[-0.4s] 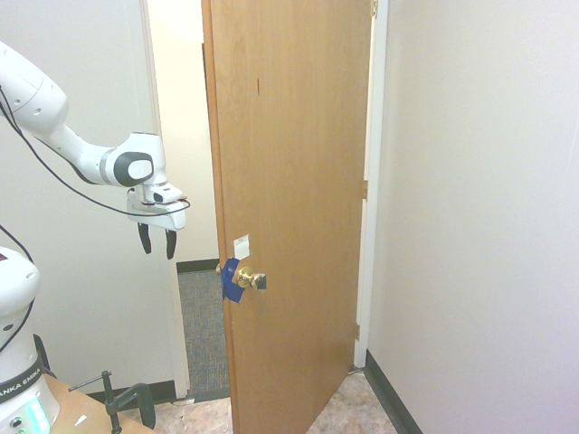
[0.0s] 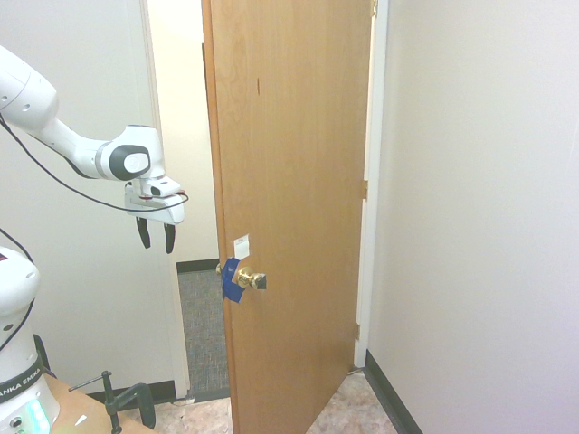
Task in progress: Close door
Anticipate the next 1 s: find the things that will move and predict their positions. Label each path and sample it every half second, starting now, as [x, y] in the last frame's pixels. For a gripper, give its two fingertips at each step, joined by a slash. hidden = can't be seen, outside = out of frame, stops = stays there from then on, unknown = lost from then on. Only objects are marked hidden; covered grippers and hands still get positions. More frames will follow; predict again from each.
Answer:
robot gripper: [147, 248]/[169, 253] [160, 236]/[177, 244] [194, 237]/[206, 251]

